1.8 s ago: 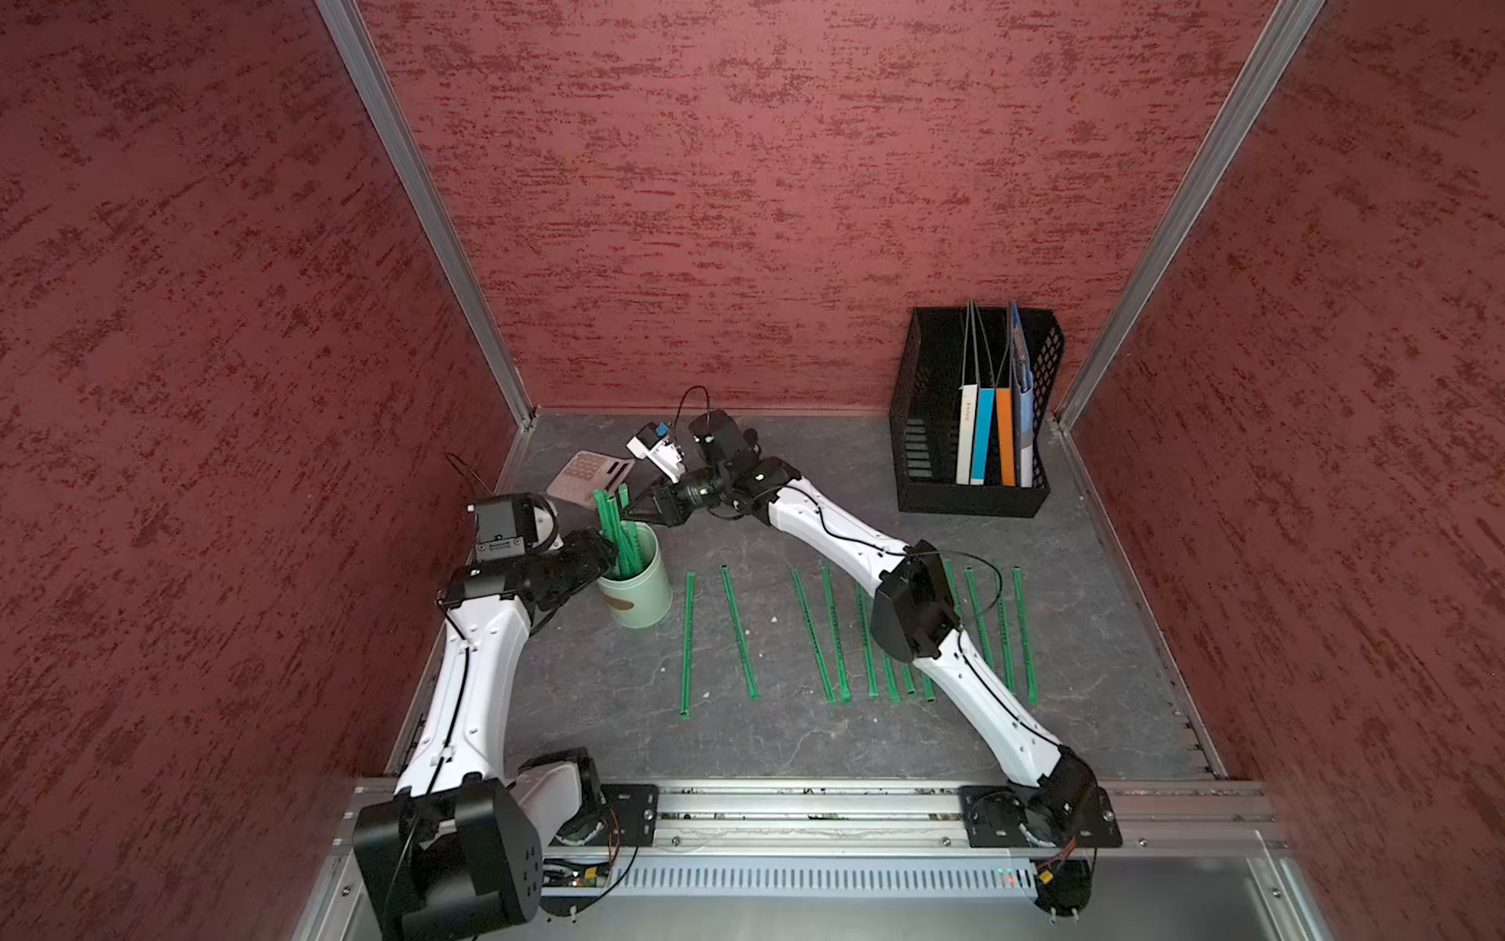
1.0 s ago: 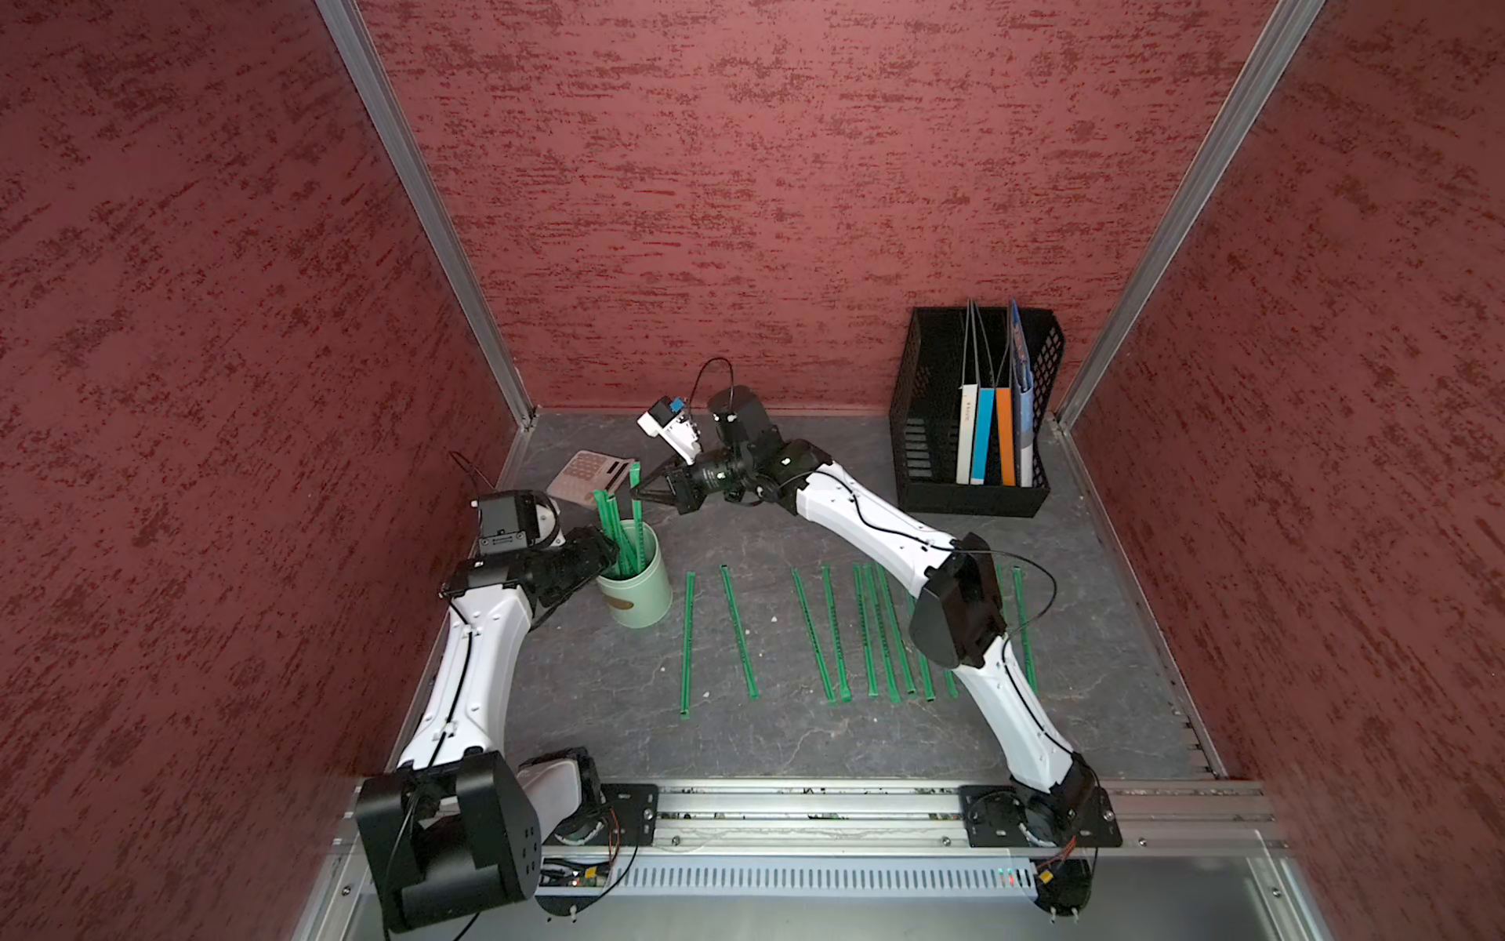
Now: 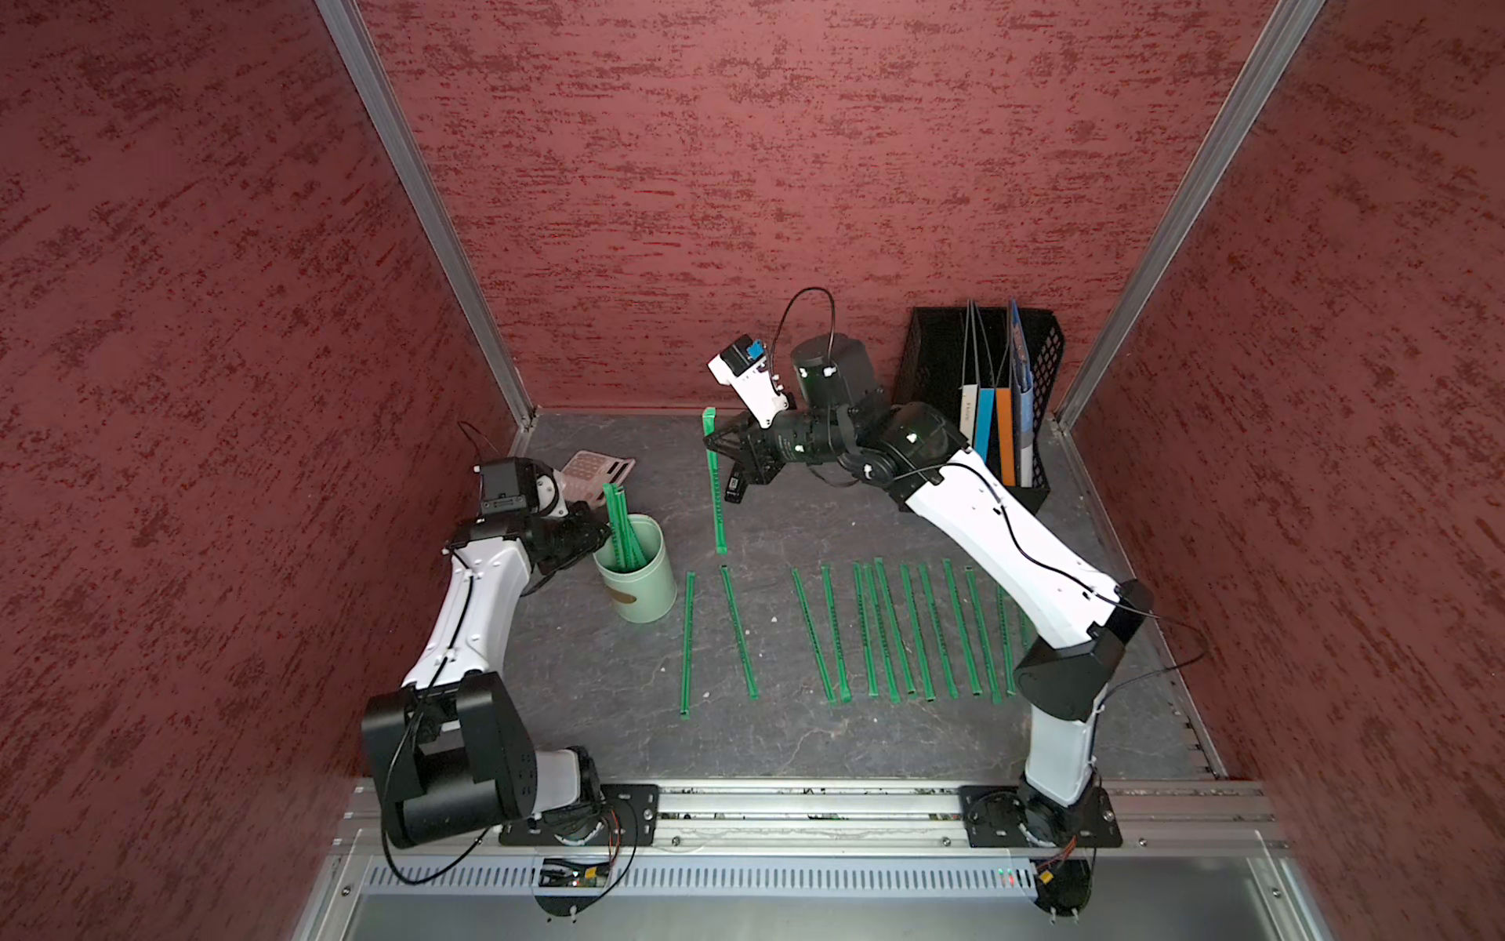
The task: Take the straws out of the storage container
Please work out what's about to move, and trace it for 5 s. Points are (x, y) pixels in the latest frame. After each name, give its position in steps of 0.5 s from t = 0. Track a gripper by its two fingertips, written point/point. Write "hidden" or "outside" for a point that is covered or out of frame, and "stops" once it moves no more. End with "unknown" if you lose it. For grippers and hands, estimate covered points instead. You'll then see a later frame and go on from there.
pale green cup: (635, 569) (647, 543) (652, 546) (656, 548) (658, 548) (659, 548) (660, 548) (660, 548) (654, 544) (641, 533) (621, 555)
green straw: (715, 480) (750, 539) (768, 591) (784, 634) stops
green straw: (625, 543) (633, 522) (642, 521) (650, 520) (652, 521) (654, 522) (656, 522) (658, 522) (651, 518) (638, 507) (618, 529)
green straw: (621, 546) (628, 525) (640, 523) (650, 522) (652, 522) (655, 522) (657, 522) (660, 522) (654, 518) (641, 507) (621, 529)
green straw: (630, 543) (635, 520) (643, 520) (650, 520) (652, 520) (654, 520) (655, 520) (656, 520) (649, 516) (636, 504) (616, 527)
left gripper: (609, 534)/(600, 515) (604, 518)/(597, 499) (600, 512)/(595, 493) (604, 509)/(599, 490) (636, 511)/(630, 491) (662, 515)/(654, 496) (676, 521)/(668, 507) (690, 527)/(681, 518) (689, 532)/(680, 524) (676, 531)/(666, 522) (655, 558)/(645, 548)
right gripper: (706, 438)/(708, 445) (731, 494)/(734, 501) (751, 536)/(755, 542) (766, 570)/(771, 575) (763, 574)/(771, 577) (767, 571)/(777, 575) (781, 559)/(790, 565) (794, 546)/(804, 555) stops

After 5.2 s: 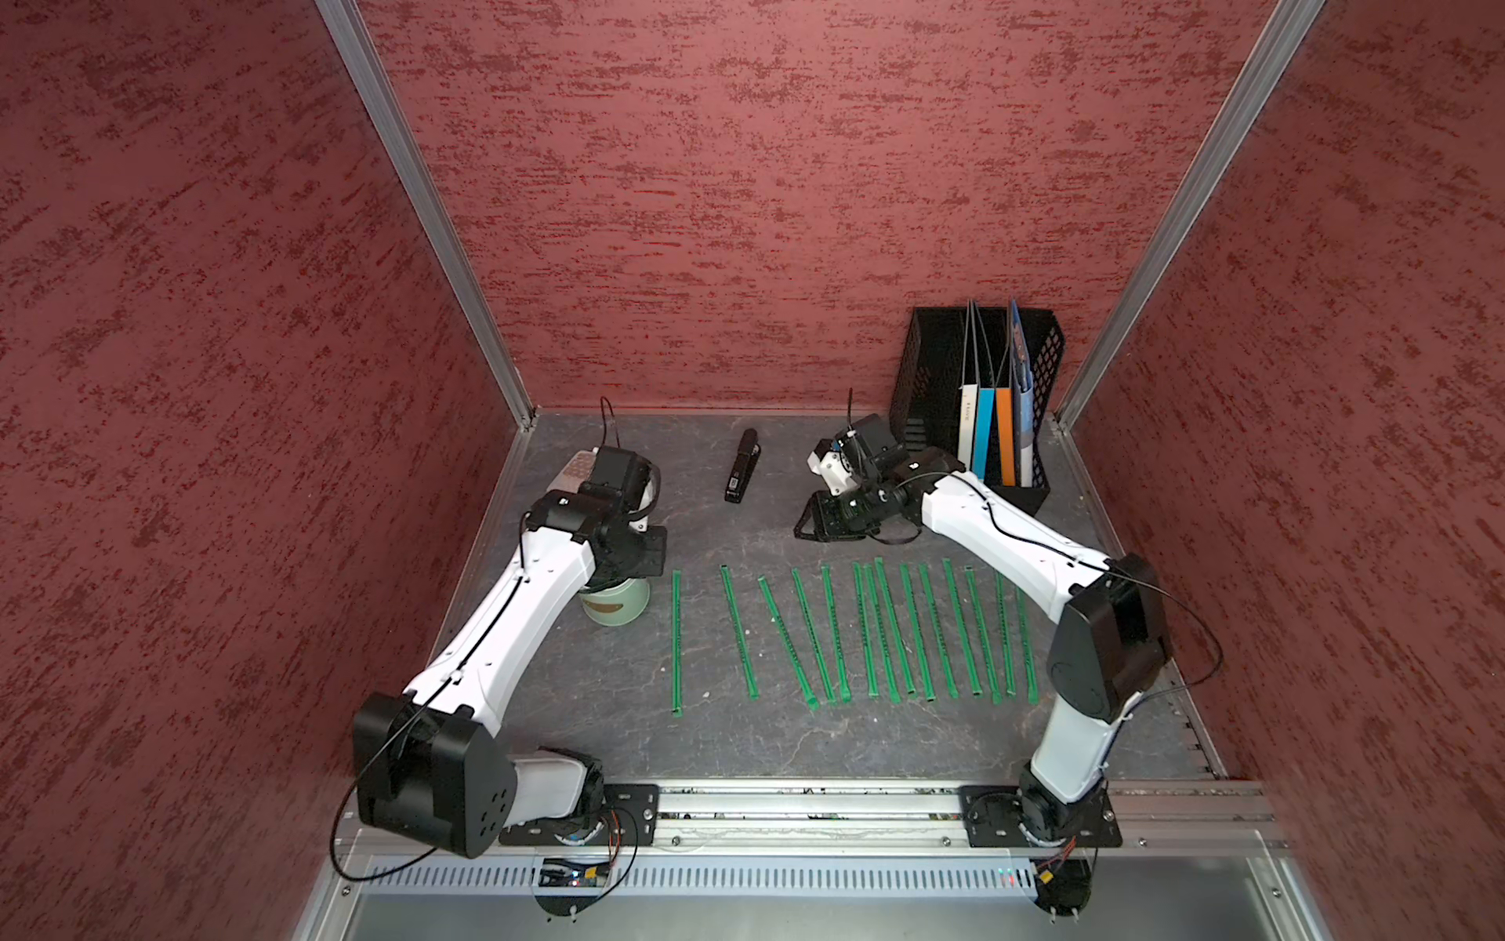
pale green cup: (611, 574) (623, 590) (629, 601) stops
green straw: (609, 548) (621, 564) (628, 576) (628, 579) (628, 583) (628, 583) (628, 583) (627, 583) (626, 582) (632, 574) (638, 552)
green straw: (611, 548) (625, 564) (632, 576) stops
green straw: (607, 546) (618, 562) (625, 573) stops
left gripper: (644, 576)/(635, 567) (652, 591)/(642, 582) (657, 593)/(649, 583) (660, 577)/(654, 563) (663, 560)/(658, 543) (625, 550)/(618, 529) (614, 558)/(604, 536) stops
right gripper: (793, 532)/(802, 539) (790, 530)/(799, 539) (782, 528)/(791, 537) (767, 524)/(775, 533) (752, 520)/(760, 529) (658, 546)/(666, 555) (628, 558)/(635, 567) (619, 550)/(624, 559) (624, 546)/(626, 553) (627, 532)/(630, 539) (638, 508)/(638, 515)

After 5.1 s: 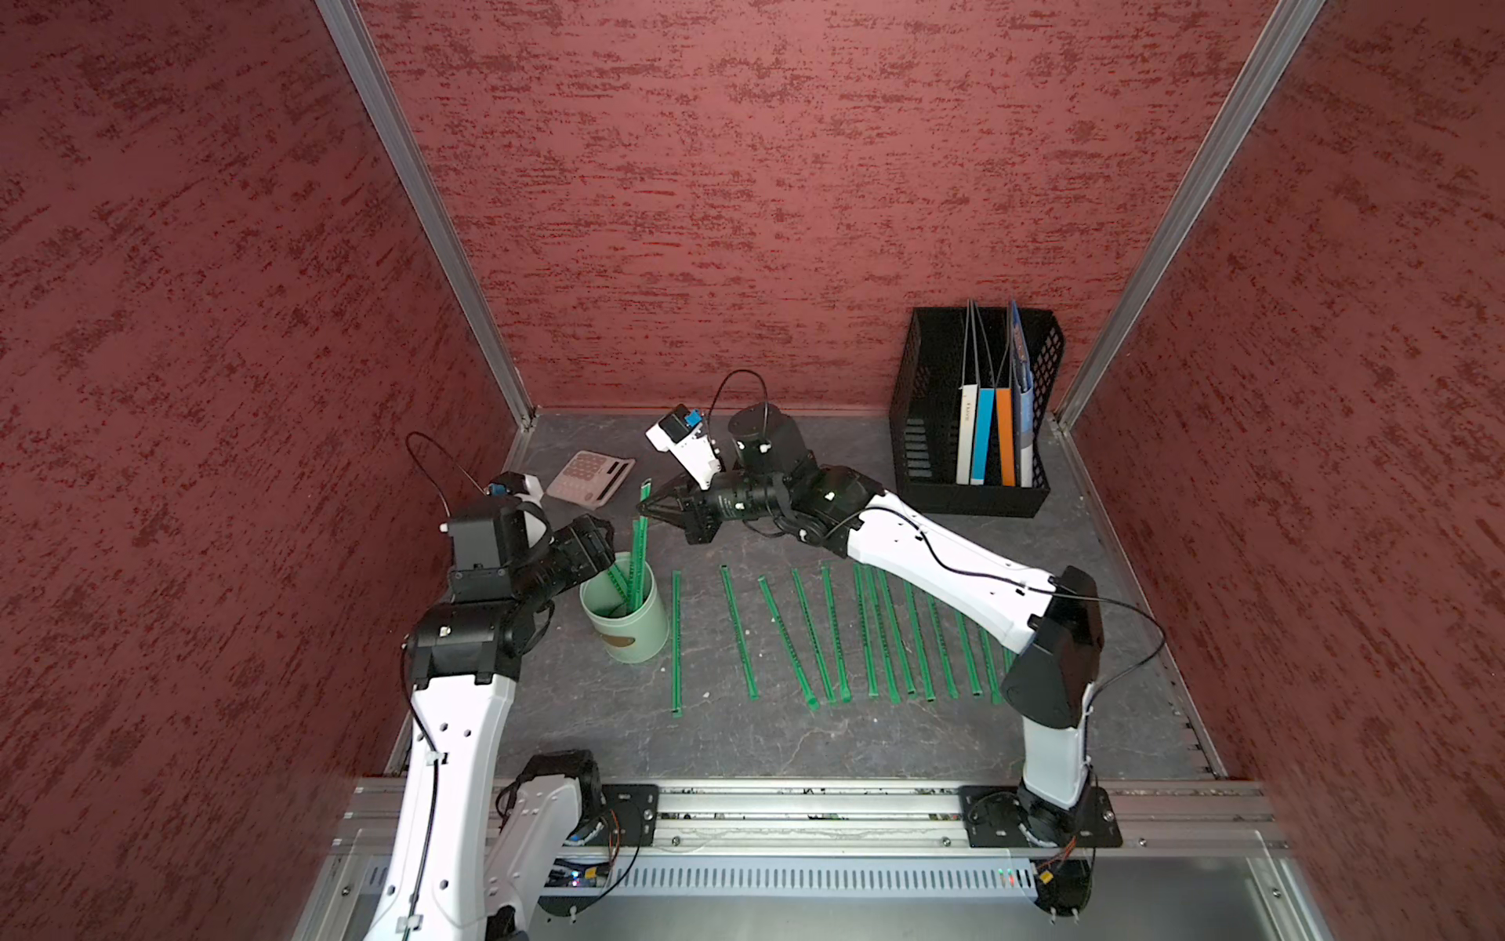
green straw: (640, 548) (699, 518) (745, 557) (761, 605) (765, 634) (770, 649) (776, 641) stops
right gripper: (640, 503)/(640, 510) (693, 472)/(695, 479) (730, 505)/(735, 512) (741, 550)/(748, 555) (745, 580)/(752, 583) (751, 595)/(758, 598) (758, 589)/(765, 592) (764, 583)/(771, 586) (760, 581)/(767, 583) (750, 569)/(760, 576) (675, 539)/(684, 548)

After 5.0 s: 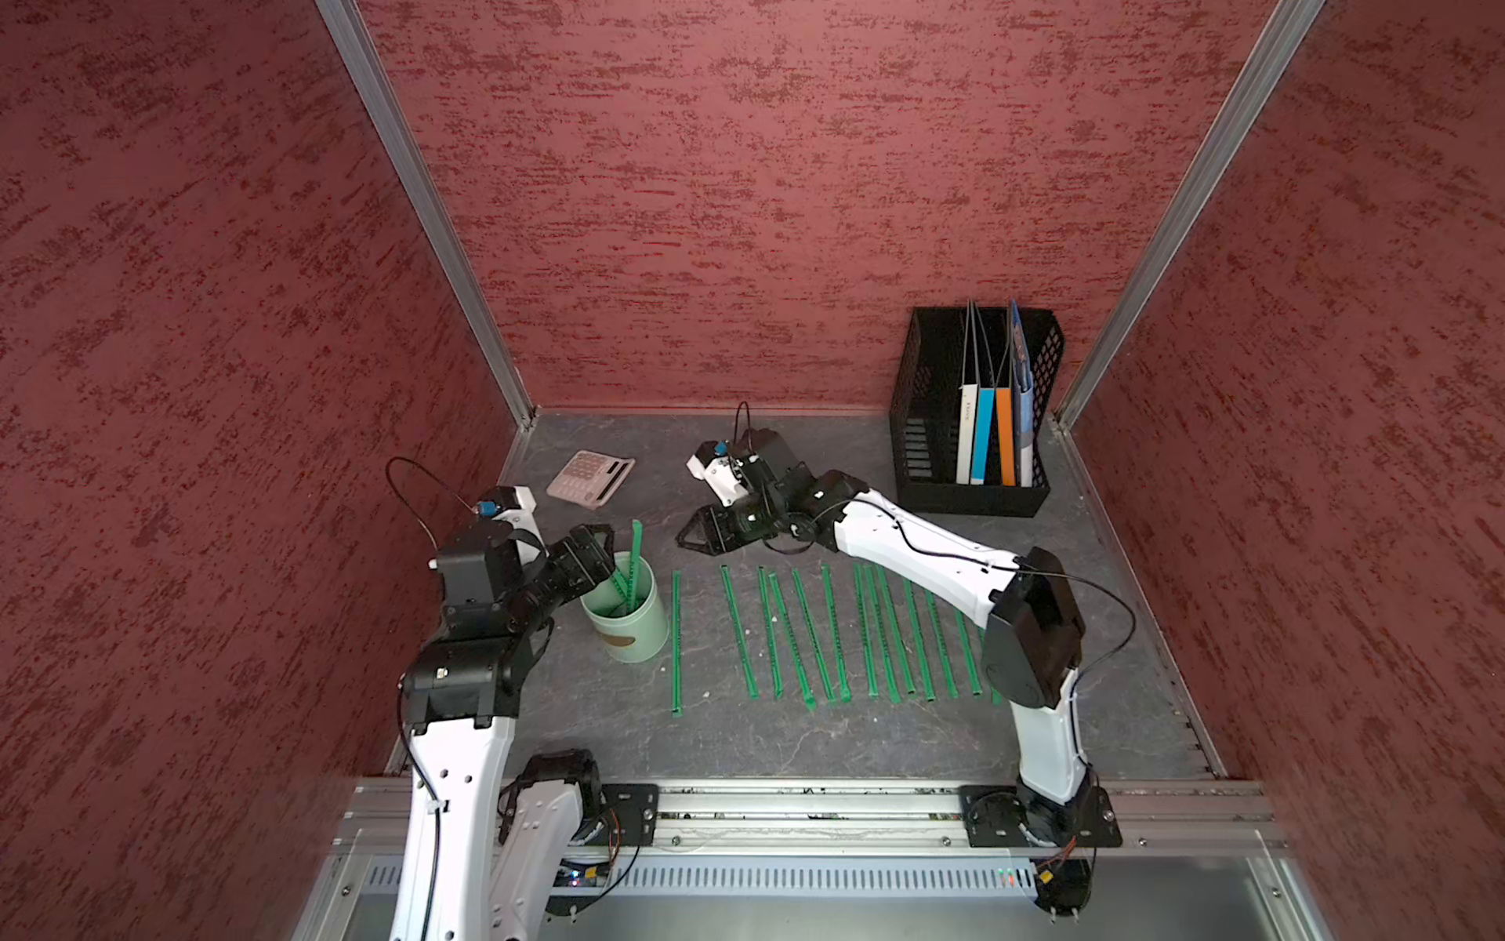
green straw: (630, 583) (630, 583) (630, 583) (626, 583) (624, 574) (639, 541) (687, 536) (707, 589) (705, 619) (703, 650) (703, 656)
right gripper: (675, 539)/(684, 548) (640, 539)/(647, 551) (627, 543)/(634, 554) (624, 536)/(627, 544) (624, 521)/(626, 529) (645, 481)/(647, 488) (692, 470)/(693, 477) (706, 513)/(710, 520) (708, 530)/(714, 537) (710, 547)/(719, 554) (706, 545)/(715, 555)

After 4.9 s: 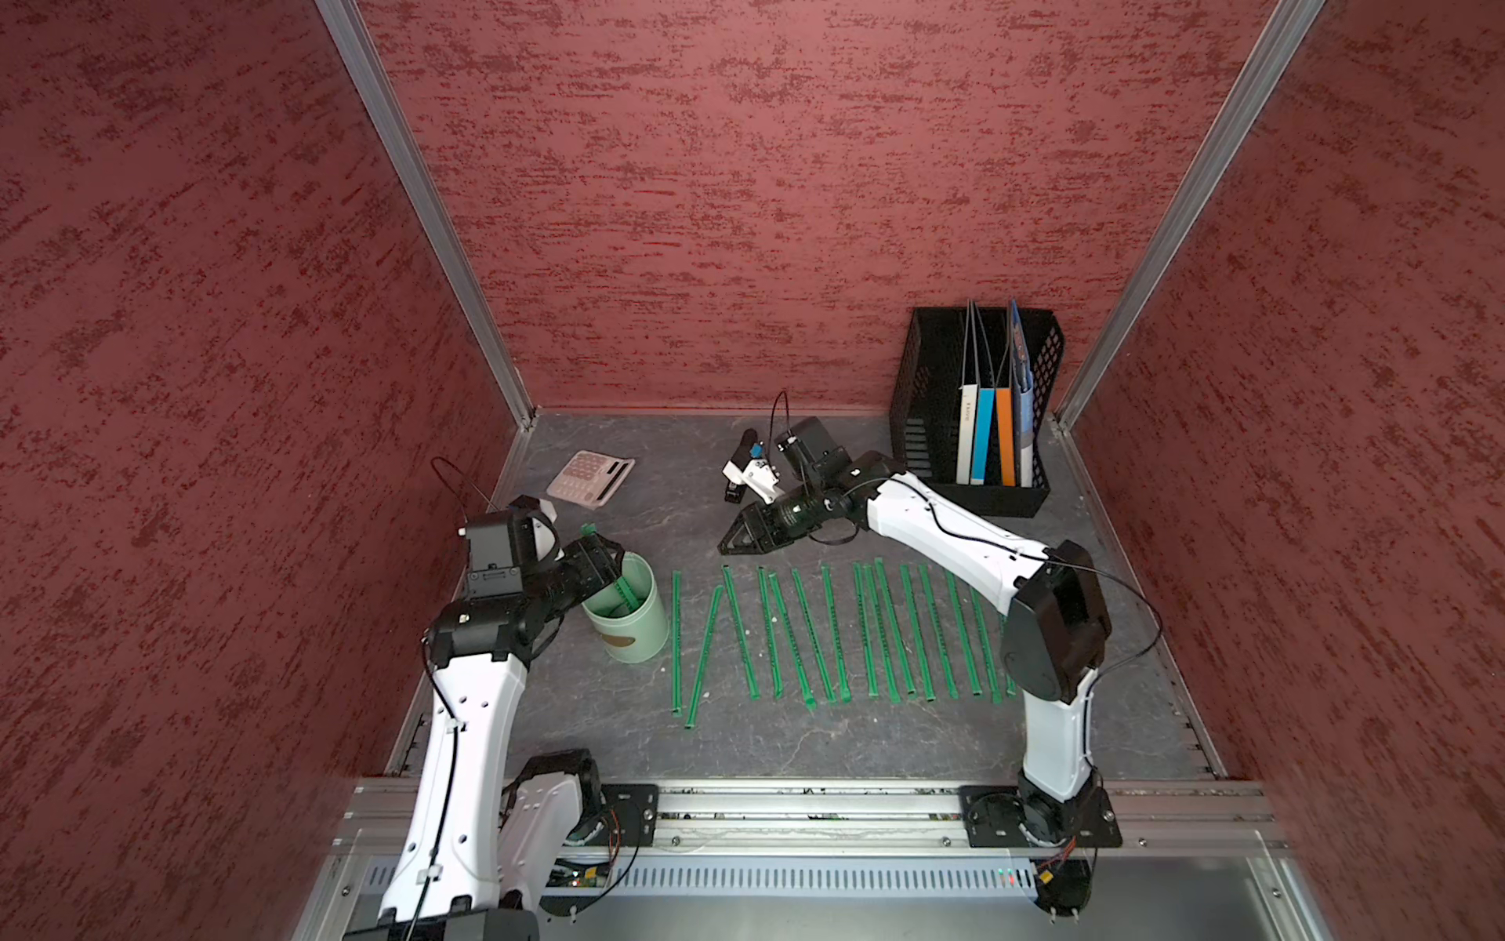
left gripper: (621, 572)/(618, 550) (614, 569)/(609, 548) (611, 569)/(607, 548) (611, 572)/(604, 551) (604, 571)/(592, 547) stops
right gripper: (717, 546)/(727, 555) (658, 543)/(668, 553) (647, 539)/(656, 548) (644, 558)/(655, 567) (654, 567)/(668, 576) stops

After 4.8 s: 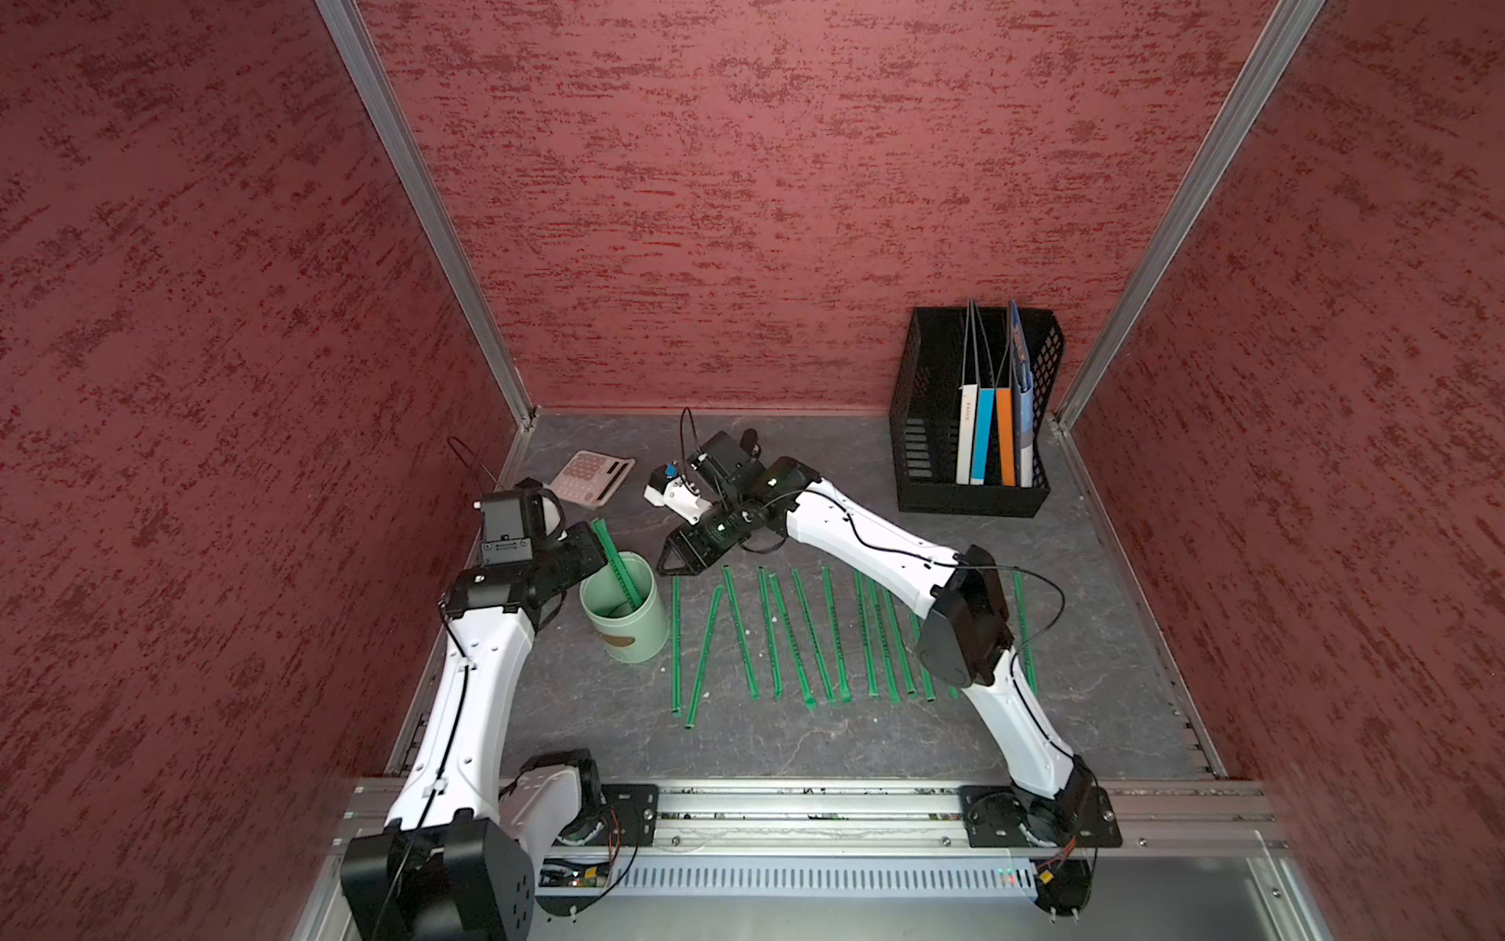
left gripper: (604, 562)/(590, 536) (607, 560)/(594, 534) (610, 557)/(599, 531) (613, 555)/(603, 529) (624, 554)/(616, 531) (632, 551)/(623, 530) (631, 550)/(621, 529) stops

